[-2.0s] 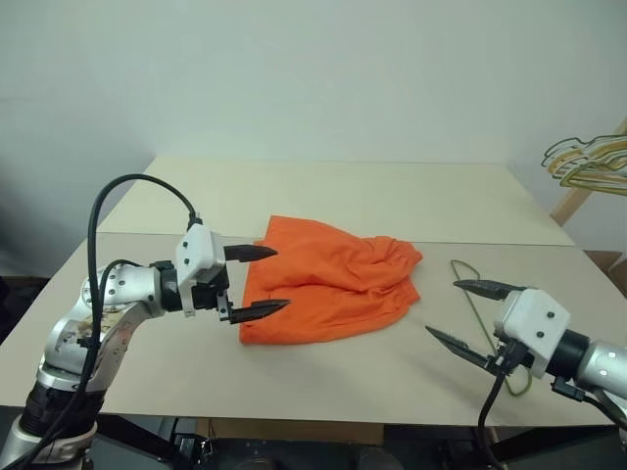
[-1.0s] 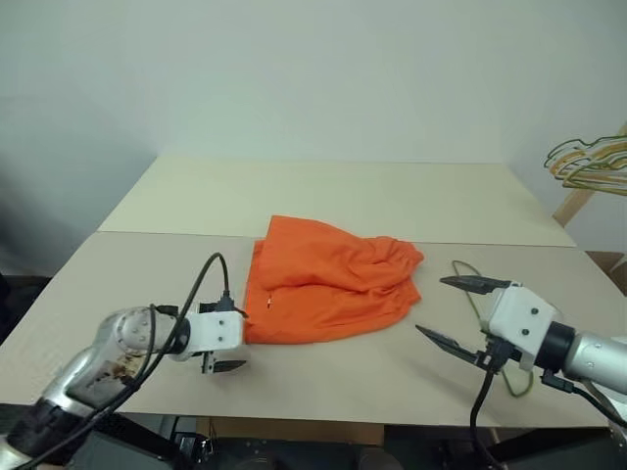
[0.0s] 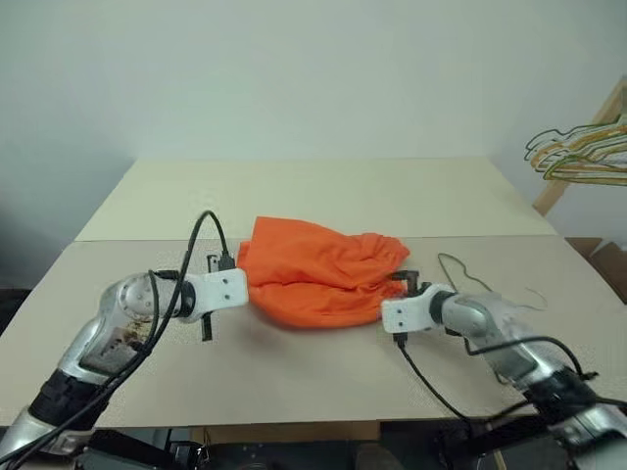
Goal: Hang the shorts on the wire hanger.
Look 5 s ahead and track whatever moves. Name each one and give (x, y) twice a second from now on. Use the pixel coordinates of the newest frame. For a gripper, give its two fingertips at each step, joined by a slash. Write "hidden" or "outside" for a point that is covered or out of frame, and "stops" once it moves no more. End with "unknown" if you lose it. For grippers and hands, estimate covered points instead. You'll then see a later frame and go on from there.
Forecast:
orange shorts: (319, 273) (319, 271) (314, 242) (305, 204) (302, 271) (310, 295) (320, 306) (316, 307) (316, 308) (312, 310) (309, 312)
green wire hanger: (487, 309) (489, 310) (477, 300) (462, 287) (468, 299) (488, 310) (502, 317) (499, 313) (490, 294) (416, 208) (367, 231)
left gripper: (251, 285)/(251, 290) (245, 285)/(245, 290) (244, 259)/(244, 264) (242, 225)/(242, 230) (204, 332)/(203, 337) (227, 347)/(225, 362) (249, 282)/(247, 317) (293, 282)/(294, 317) (293, 275)/(292, 309) (286, 230)/(289, 263) (293, 246)/(295, 271)
right gripper: (387, 276)/(383, 305) (391, 302)/(391, 305) (392, 262)/(392, 266) (390, 214)/(389, 220) (375, 285)/(376, 290) (414, 309)/(408, 324) (485, 301)/(458, 334) (515, 332)/(502, 356) (509, 332)/(509, 339) (471, 242)/(473, 247) (425, 234)/(426, 239)

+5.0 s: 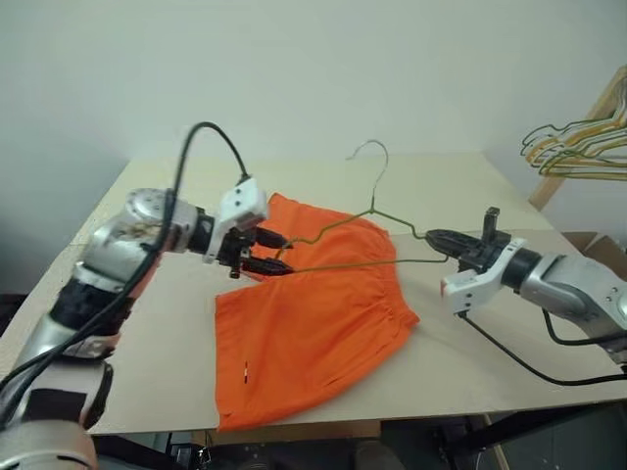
orange shorts: (309, 312) (304, 313) (304, 313) (304, 313) (307, 311) (310, 310) (314, 308) (321, 307) stops
green wire hanger: (367, 231) (360, 237) (354, 236) (348, 235) (349, 241) (350, 246) (356, 252) (417, 267) (487, 294) (488, 310) (484, 306)
left gripper: (293, 246)/(295, 271) (308, 268)/(308, 272) (304, 270)/(304, 274) (299, 271)/(299, 275) (297, 271)/(297, 275) (295, 270)/(295, 274) (291, 265)/(291, 275) (283, 247)/(285, 283) (285, 245)/(290, 291) (289, 250)/(294, 297) (287, 253)/(291, 300)
right gripper: (425, 234)/(426, 239) (418, 236)/(419, 241) (414, 235)/(415, 240) (409, 235)/(410, 240) (401, 248)/(401, 256) (392, 261)/(392, 273) (393, 281)/(392, 287) (436, 312)/(437, 316) (477, 348)/(479, 351) (478, 366)/(479, 369) (478, 363)/(479, 366)

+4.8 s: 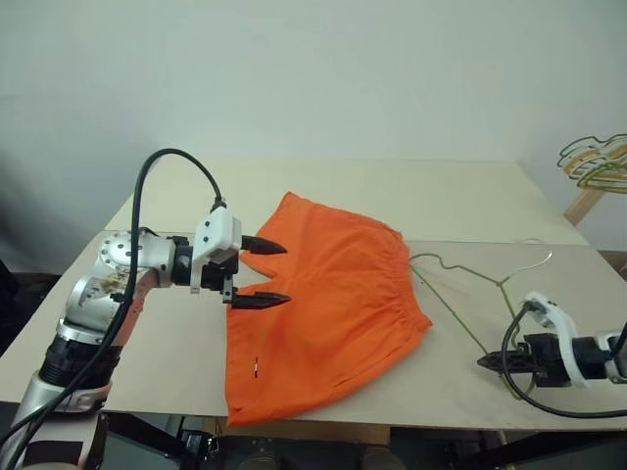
orange shorts: (320, 308) (321, 308) (323, 308) (325, 308) (324, 309) (316, 310) (304, 312) (297, 312) (306, 303) (301, 303) (286, 311)
green wire hanger: (484, 305) (483, 309) (485, 311) (487, 312) (478, 312) (464, 311) (445, 316) (416, 306) (421, 270) (389, 235) (342, 225)
left gripper: (288, 252)/(292, 299) (286, 255)/(290, 302) (286, 256)/(290, 304) (286, 258)/(289, 306) (287, 261)/(290, 309) (291, 267)/(300, 315) (299, 271)/(310, 325) (302, 268)/(312, 323) (301, 246)/(312, 299) (301, 187)/(310, 241) (291, 184)/(293, 228)
right gripper: (477, 360)/(478, 363) (479, 366)/(480, 369) (480, 367)/(481, 370) (481, 367)/(482, 370) (471, 368)/(472, 371) (462, 369)/(463, 372) (447, 373)/(449, 377) (409, 352)/(411, 356) (410, 319)/(412, 323) (401, 282)/(402, 287) (383, 266)/(382, 271)

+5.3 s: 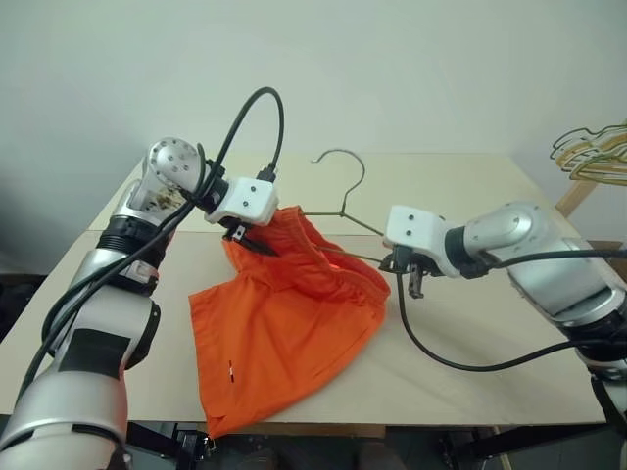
orange shorts: (283, 314) (282, 316) (280, 317) (276, 318) (276, 319) (301, 324) (308, 326) (306, 328) (300, 328) (298, 330) (295, 333)
green wire hanger: (334, 226) (333, 233) (332, 234) (329, 225) (328, 225) (313, 244) (310, 261) (309, 270) (304, 275) stops
left gripper: (280, 224)/(279, 256) (281, 234)/(281, 248) (280, 239)/(281, 244) (281, 238)/(282, 243) (280, 238)/(280, 243) (265, 252)/(265, 257) (264, 262)/(264, 267) (258, 271)/(258, 276) (257, 278)/(256, 283) (259, 277)/(258, 281) (262, 275)/(261, 279)
right gripper: (379, 264)/(378, 269) (396, 251)/(390, 274) (426, 260)/(410, 293) (416, 293)/(399, 314) (351, 305)/(353, 309) (393, 292)/(395, 297) (408, 294)/(410, 299) (406, 291)/(404, 298) (395, 270)/(380, 285) (356, 270)/(345, 283) (318, 270)/(311, 282)

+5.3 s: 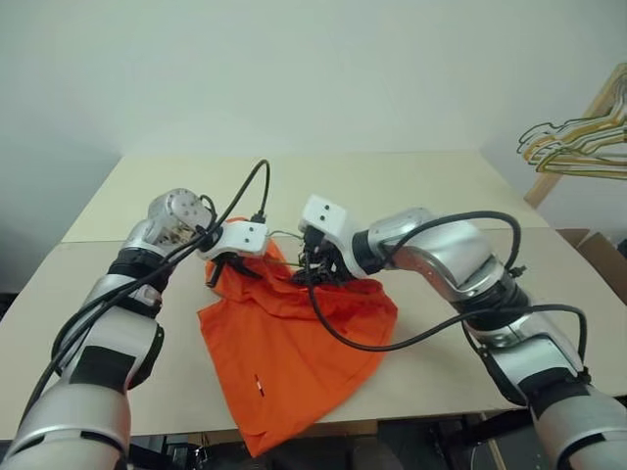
orange shorts: (294, 334) (297, 332) (301, 330) (303, 329) (301, 328) (296, 329) (293, 324) (309, 320) (328, 320) (339, 322) (345, 324)
green wire hanger: (306, 276) (311, 273) (317, 268) (322, 266) (328, 269) (326, 276) (315, 282) (334, 282) (349, 261) (357, 253) (357, 250)
left gripper: (264, 274)/(263, 278) (255, 264)/(253, 274) (245, 253)/(242, 269) (236, 239)/(236, 257) (229, 235)/(229, 246) (224, 232)/(223, 236) (228, 216)/(226, 223) (228, 212)/(226, 219) (239, 223)/(236, 236) (257, 223)/(253, 245) (282, 229)/(277, 254)
right gripper: (295, 270)/(290, 281) (302, 266)/(300, 272) (309, 261)/(309, 267) (317, 259)/(317, 264) (324, 261)/(324, 266) (322, 267)/(322, 272) (311, 272)/(312, 276) (333, 276)/(334, 281) (348, 258)/(349, 262) (354, 254)/(355, 258) (355, 252)/(356, 256)

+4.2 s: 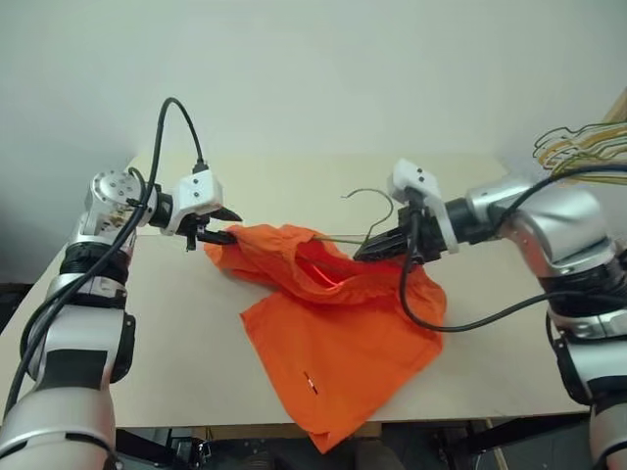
orange shorts: (336, 321) (342, 323) (347, 324) (351, 325) (354, 323) (358, 322) (360, 321) (366, 319) (409, 313) (525, 308) (591, 321)
green wire hanger: (357, 255) (357, 252) (357, 249) (358, 247) (358, 248) (358, 246) (361, 244) (377, 238) (483, 244) (619, 256) hidden
left gripper: (243, 220)/(238, 240) (267, 226)/(263, 249) (291, 231)/(287, 258) (300, 241)/(299, 262) (296, 254)/(295, 259) (296, 252)/(295, 257) (298, 243)/(297, 252) (312, 208)/(306, 242) (326, 106)/(351, 134) (372, 110)/(402, 135) (375, 108)/(403, 142)
right gripper: (353, 256)/(354, 259) (354, 253)/(355, 257) (356, 251)/(357, 255) (358, 248)/(358, 254) (379, 242)/(374, 260) (435, 245)/(427, 280) (418, 267)/(411, 286) (423, 293)/(421, 299) (481, 312)/(479, 317) (593, 326)/(592, 332) outside

